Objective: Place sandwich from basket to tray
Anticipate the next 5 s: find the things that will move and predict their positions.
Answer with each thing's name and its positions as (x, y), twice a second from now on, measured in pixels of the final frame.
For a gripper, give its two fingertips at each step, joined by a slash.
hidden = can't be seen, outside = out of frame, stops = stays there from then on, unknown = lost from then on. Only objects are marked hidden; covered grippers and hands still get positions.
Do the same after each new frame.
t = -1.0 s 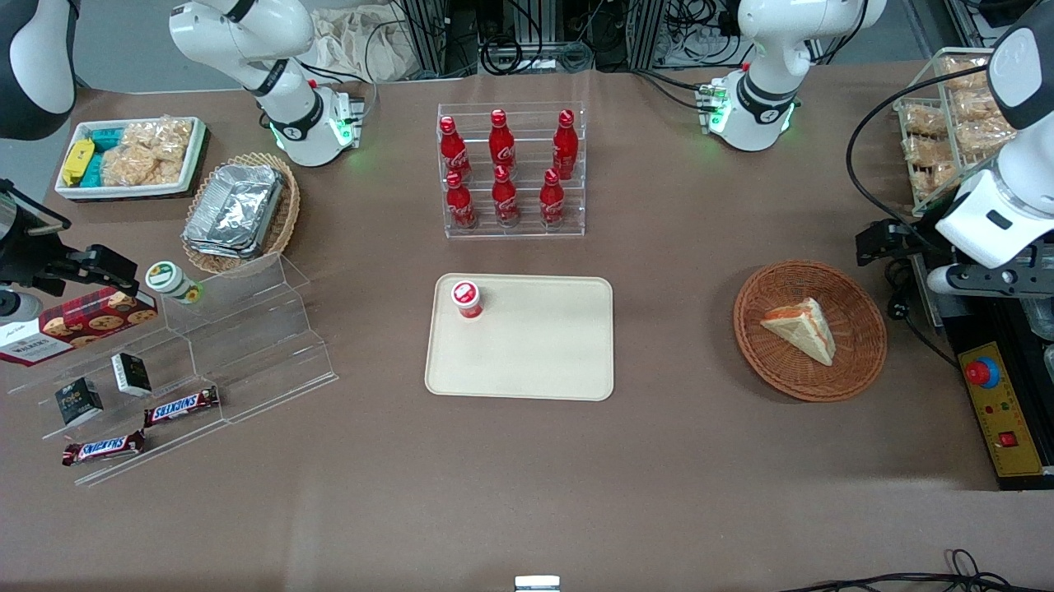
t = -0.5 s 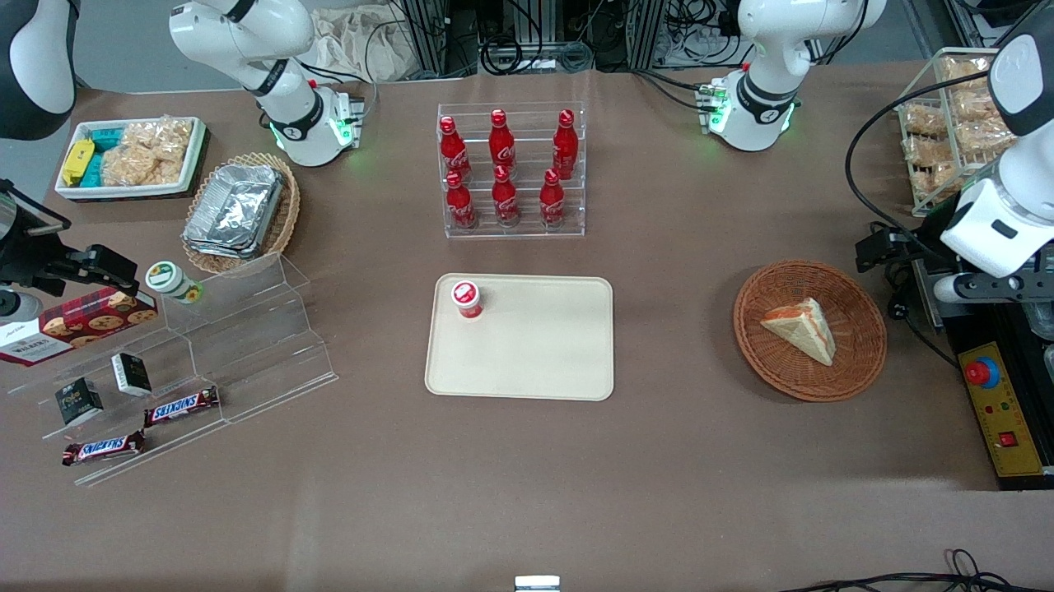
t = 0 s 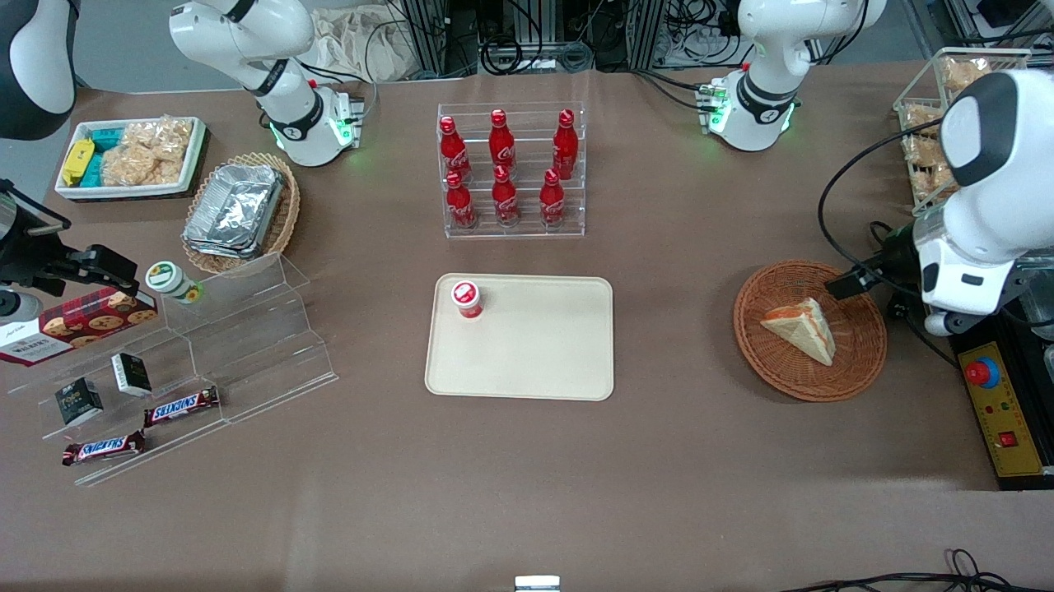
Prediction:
triangular sandwich: (802, 329) (802, 329) (802, 329) (802, 329) (821, 338) (821, 337) (747, 337) hidden hidden hidden (580, 345)
gripper: (836, 298)/(880, 269) (813, 336)/(836, 299) (806, 341)/(823, 302) (800, 340)/(816, 304) (824, 343)/(830, 328) (845, 339)/(852, 331) (743, 317)/(754, 313) (618, 346)/(628, 345) (580, 335)/(589, 334) (568, 343)/(606, 340) (655, 342)/(709, 328)

